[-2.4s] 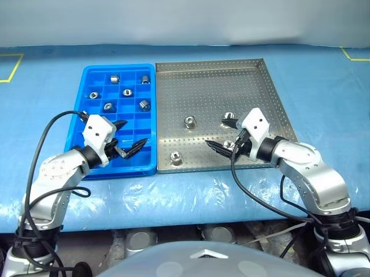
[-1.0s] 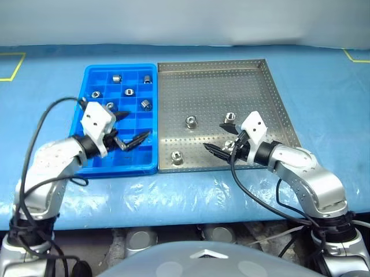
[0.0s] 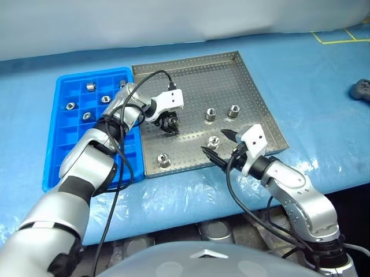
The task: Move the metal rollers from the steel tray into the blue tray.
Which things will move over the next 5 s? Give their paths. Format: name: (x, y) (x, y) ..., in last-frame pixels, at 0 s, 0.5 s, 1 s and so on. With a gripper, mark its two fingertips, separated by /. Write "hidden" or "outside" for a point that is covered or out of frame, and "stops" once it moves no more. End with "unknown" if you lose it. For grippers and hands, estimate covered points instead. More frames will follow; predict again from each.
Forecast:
metal roller: (172, 122) (143, 96) (89, 107) (86, 120) hidden hidden hidden hidden (73, 132) hidden (92, 122)
metal roller: (164, 160) (163, 160) (175, 158) (174, 158) (175, 158) (169, 158) (166, 159) (163, 159) (159, 143) (103, 104) (100, 124)
metal roller: (211, 114) (211, 114) (226, 117) (225, 117) (226, 117) (219, 115) (216, 115) (212, 114) (214, 114) (223, 116) (228, 117)
metal roller: (234, 111) (234, 111) (250, 117) (249, 116) (250, 117) (243, 114) (239, 113) (235, 111) (237, 112) (247, 115) (251, 117)
metal roller: hidden (257, 147) (273, 156) (271, 155) (272, 156) (266, 152) (263, 150) (260, 148) (261, 149) (269, 154) (274, 157)
left gripper: (175, 117)/(176, 133) (147, 91)/(153, 99) (87, 102)/(98, 105) (82, 117)/(95, 117) (109, 75)/(138, 88) (171, 122)/(172, 147) (169, 135)/(167, 155) (167, 149)/(162, 163) (163, 140)/(159, 149) (99, 100)/(110, 103) (94, 120)/(107, 120)
right gripper: (201, 147)/(220, 130) (191, 142)/(210, 123) (172, 142)/(189, 120) (170, 144)/(187, 122) (175, 145)/(193, 124) (198, 147)/(217, 129) (198, 146)/(217, 128) (197, 145)/(217, 128) (193, 144)/(212, 126) (181, 145)/(198, 124) (175, 148)/(191, 126)

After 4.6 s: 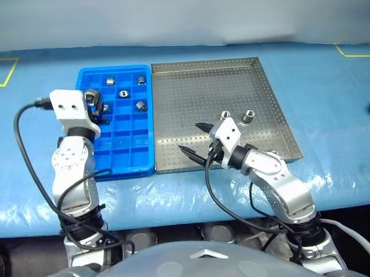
metal roller: hidden (92, 122) (91, 122) (86, 126) (66, 138) (60, 143) (71, 135) (99, 119) (101, 118) (95, 120) (88, 123)
metal roller: (91, 96) (102, 131) hidden (100, 144) (84, 156) (79, 160) (87, 152) (112, 138) (113, 137) hidden (102, 143)
metal roller: hidden hidden hidden (223, 144) (208, 140) (203, 141) (147, 102) (88, 139) (91, 156) (87, 160) (82, 164)
metal roller: (225, 117) (228, 118) (227, 117) (223, 116) (204, 113) (199, 112) (209, 114) (234, 120) (236, 121) hidden (225, 118)
metal roller: (249, 116) (252, 118) (251, 117) (246, 115) (227, 109) (221, 107) (231, 110) (259, 120) (261, 121) (256, 119) (250, 117)
metal roller: (271, 155) (275, 158) (274, 156) hidden (250, 144) (246, 141) (256, 145) (279, 161) (280, 162) (276, 160) (271, 156)
left gripper: (87, 92)/(100, 94) (96, 126)/(109, 126) (123, 106)/(145, 111) (173, 94)/(194, 109) (208, 125)/(220, 144) (205, 135)/(212, 147) (143, 93)/(158, 98) (83, 135)/(97, 133) (75, 144)/(99, 141) (134, 114)/(161, 122) (156, 118)/(182, 130)
right gripper: (178, 145)/(195, 124) (175, 149)/(190, 127) (192, 144)/(210, 126) (216, 140)/(239, 128) (223, 143)/(248, 133) (221, 138)/(247, 128) (188, 132)/(210, 114) (149, 148)/(161, 121) (146, 149)/(158, 122) (200, 102)/(223, 99) (219, 113)/(234, 113)

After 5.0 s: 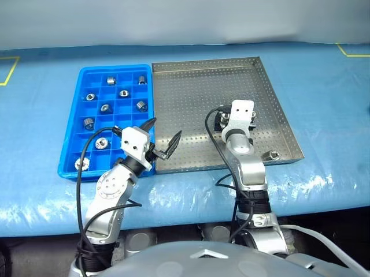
metal roller: (88, 123) (88, 123) (96, 120) (107, 115) (111, 113) (93, 121) (89, 123) (91, 123) (94, 121) (100, 118) (102, 117)
metal roller: (102, 143) (101, 143) (108, 140) (117, 136) (121, 134) hidden hidden hidden (108, 140) (111, 138) (113, 137)
metal roller: (82, 164) (82, 164) hidden (97, 153) (101, 150) (86, 161) (82, 164) (83, 163) (86, 161) (92, 156) hidden
metal roller: (225, 118) (207, 104) (155, 96) (145, 116) (143, 117) (129, 120) (125, 121) (127, 121) (130, 120) (135, 118) (137, 118)
metal roller: (250, 117) (249, 116) (257, 119) (268, 125) (271, 126) (256, 118) hidden hidden (168, 87) (149, 132) (149, 137)
metal roller: (271, 156) (271, 155) (277, 161) (286, 168) (288, 169) (275, 159) (272, 157) (274, 158) (276, 160) (281, 164) (282, 164)
left gripper: (156, 118)/(182, 130) (152, 121)/(178, 134) (108, 122)/(138, 128) (88, 132)/(122, 134) (94, 126)/(128, 129) (119, 115)/(149, 122) (123, 114)/(151, 122) (118, 119)/(147, 125) (111, 125)/(140, 130) (94, 142)/(124, 144) (103, 132)/(132, 137)
right gripper: (219, 113)/(234, 113) (200, 102)/(214, 99) (148, 99)/(159, 90) (139, 118)/(149, 111) (139, 115)/(157, 105) (209, 102)/(241, 105) (214, 99)/(246, 101) (192, 94)/(213, 93) (162, 89)/(175, 83) (143, 134)/(154, 126) (135, 141)/(155, 128)

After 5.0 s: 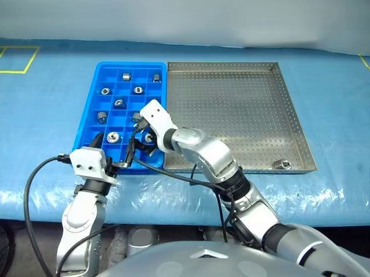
metal roller: (102, 117) (95, 121) (85, 126) (80, 129) (80, 130) (83, 128) (84, 128) (84, 128) (86, 128) (84, 128) (94, 122)
metal roller: (113, 137) (107, 141) (98, 146) (94, 149) (94, 149) (97, 148) (98, 147) (98, 148) (99, 147) (98, 147) hidden
metal roller: hidden hidden (77, 169) (75, 171) (75, 171) (78, 169) (79, 169) (79, 170) (80, 168) (79, 168) (87, 162)
metal roller: (137, 118) (130, 120) (121, 123) (117, 125) (117, 125) (120, 124) (121, 124) (120, 125) (122, 123) (121, 123) (130, 121)
metal roller: (149, 137) (145, 138) (136, 141) (134, 142) (135, 141) (138, 140) (140, 140) (139, 141) (140, 140) (139, 140) (147, 138)
metal roller: (282, 164) (276, 160) (269, 155) (264, 151) (264, 150) (268, 153) (269, 153) (267, 152) (270, 152) (237, 132) (173, 107)
left gripper: (103, 132)/(132, 137) (141, 124)/(167, 137) (183, 119)/(205, 139) (200, 130)/(218, 155) (208, 145)/(223, 171) (206, 143)/(222, 170) (205, 142)/(221, 169) (203, 142)/(219, 168) (202, 143)/(218, 168) (194, 131)/(213, 153) (129, 118)/(159, 130)
right gripper: (135, 141)/(155, 128) (183, 136)/(203, 126) (241, 137)/(262, 129) (256, 146)/(268, 139) (254, 151)/(257, 144) (254, 146)/(258, 140) (254, 146)/(258, 140) (257, 153)/(256, 145) (262, 156)/(263, 148) (226, 134)/(229, 129) (160, 106)/(169, 102)

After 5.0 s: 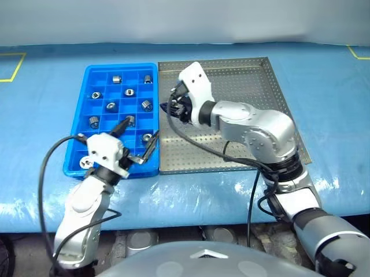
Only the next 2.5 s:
metal roller: (94, 122) (103, 118) (108, 115) (102, 118) (94, 121) (91, 123)
metal roller: (87, 162) (94, 156) (98, 154) hidden hidden hidden
metal roller: (130, 121) (138, 118) (143, 117) (137, 118) (130, 120) (127, 121)
metal roller: (173, 107) (135, 128) (134, 151) (130, 156) (125, 159) (123, 160)
left gripper: (129, 118)/(159, 130) (90, 145)/(123, 149) (84, 159)/(117, 160) (96, 137)/(128, 141) (111, 111)/(141, 116) (115, 100)/(145, 106)
right gripper: (160, 106)/(169, 102) (128, 132)/(133, 123) (127, 155)/(131, 145) (156, 142)/(170, 130) (195, 123)/(217, 114) (212, 117)/(237, 109)

